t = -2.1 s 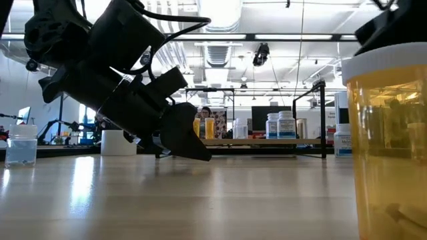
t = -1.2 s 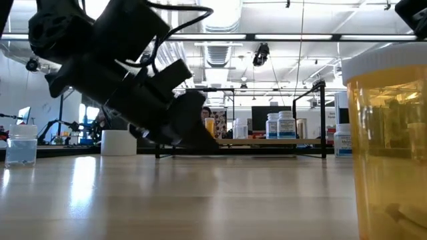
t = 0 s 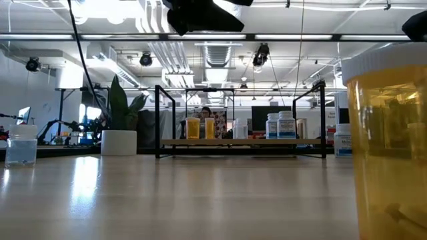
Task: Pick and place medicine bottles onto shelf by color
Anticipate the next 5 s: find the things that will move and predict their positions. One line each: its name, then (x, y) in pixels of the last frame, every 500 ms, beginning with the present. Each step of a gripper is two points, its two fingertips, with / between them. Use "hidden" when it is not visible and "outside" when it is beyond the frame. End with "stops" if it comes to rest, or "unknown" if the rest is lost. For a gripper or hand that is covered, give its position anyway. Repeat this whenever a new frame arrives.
wide amber pill bottle: hidden hidden hidden hidden hidden hidden (135, 69) (151, 86) (172, 106) (193, 126) (191, 127)
robot's left gripper: (241, 25)/(248, 3) (172, 39)/(156, 8) outside outside outside outside (100, 74)/(96, 60) (202, 68)/(210, 64) (196, 102)/(204, 102) (191, 118)/(198, 120) (190, 118)/(197, 121)
robot's right gripper: outside outside outside outside outside outside (424, 61)/(423, 61) stops

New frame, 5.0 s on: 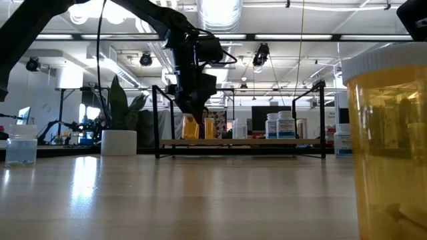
robot's left gripper: (189, 118)/(196, 121) (190, 119)/(198, 121) (190, 116)/(199, 119) (186, 96)/(195, 99) (190, 61)/(198, 59) (196, 31)/(205, 11) (187, 34)/(192, 13) (187, 38)/(192, 19) stops
robot's right gripper: (424, 61)/(423, 61) (424, 59)/(423, 59) (424, 59)/(423, 59) (424, 59)/(423, 59) outside (387, 49)/(387, 49) (361, 85)/(358, 84) (356, 113)/(347, 111) (353, 125)/(343, 120) (355, 127)/(345, 123) (368, 126)/(355, 123)

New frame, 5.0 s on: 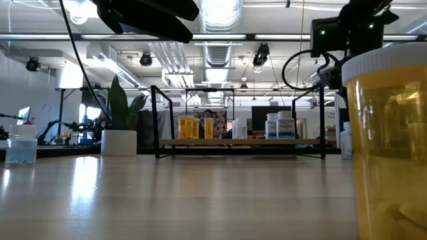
white bottle with blue label: (353, 141) (344, 139) (342, 139) (342, 139) (343, 139) (325, 134) (302, 127) (288, 123) stops
robot's right gripper: (369, 126)/(355, 123) (354, 114)/(338, 113) (327, 97)/(313, 98) (363, 121)/(336, 118) (352, 129)/(334, 127) (309, 99)/(303, 98) (290, 106)/(287, 104) (290, 116)/(287, 114) (278, 99)/(278, 97) (285, 104)/(285, 104) (285, 107)/(285, 107)

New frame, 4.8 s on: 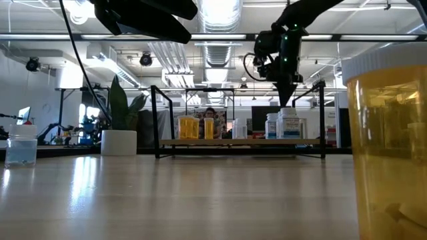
robot's left gripper: (187, 37)/(191, 16) (187, 37)/(191, 16) (187, 37)/(191, 16) (187, 37)/(191, 16) (187, 37)/(191, 16) (187, 36)/(192, 15) (187, 37)/(191, 15) (186, 37)/(190, 15) (31, 52)/(4, 33) outside (27, 137)/(50, 136)
robot's right gripper: (283, 105)/(283, 105) (287, 110)/(287, 110) (281, 110)/(281, 110) (279, 103)/(279, 102) (287, 104)/(287, 104) (282, 108)/(282, 108) (281, 107)/(281, 107) (276, 76)/(276, 76) (303, 45)/(303, 45) (335, 57)/(335, 57) (341, 44)/(340, 45)

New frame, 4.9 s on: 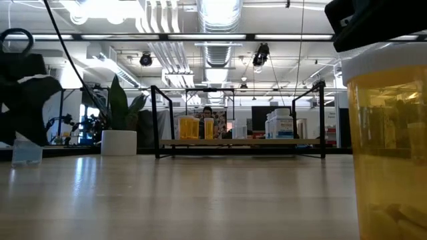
small clear bottle: (28, 145) (33, 145) (29, 145) (123, 110) (232, 99) (249, 120) (245, 126) stops
robot's left gripper: (16, 140)/(41, 140) (40, 132)/(57, 132) (29, 137)/(40, 139) (124, 105)/(133, 101) (249, 85)/(257, 81) (246, 119)/(254, 119) (239, 121)/(249, 122) (237, 109)/(250, 109) (238, 64)/(252, 63) (190, 82)/(208, 76) (161, 115)/(176, 112)
robot's right gripper: (341, 48)/(340, 48) (341, 44)/(340, 44) (341, 44)/(341, 44) (401, 39)/(400, 39) (419, 46)/(418, 46) outside (422, 39)/(421, 40) (422, 39)/(421, 40) (405, 69)/(404, 70) (413, 47)/(405, 50) outside/(393, 72)

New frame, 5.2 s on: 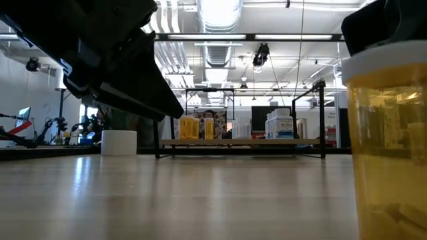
slim amber pill bottle: (397, 149) (387, 146) (381, 145) (392, 145) (398, 144) (385, 135) (283, 75) (208, 107) (207, 121) (208, 127) (209, 127)
robot's left gripper: (161, 115)/(177, 111) (163, 114)/(179, 110) (164, 113)/(180, 108) (164, 113)/(180, 108) (164, 113)/(181, 108) (166, 113)/(183, 108) (135, 116)/(149, 115) (128, 130)/(144, 128) (130, 128)/(146, 126) stops
robot's right gripper: outside/(382, 76) outside/(339, 86) (393, 45)/(327, 70) (416, 43)/(343, 68) outside/(334, 73) (397, 90)/(325, 102) (257, 37)/(250, 42) (204, 101)/(207, 101) (200, 121)/(203, 121) (205, 123)/(209, 122) (204, 124)/(211, 122)

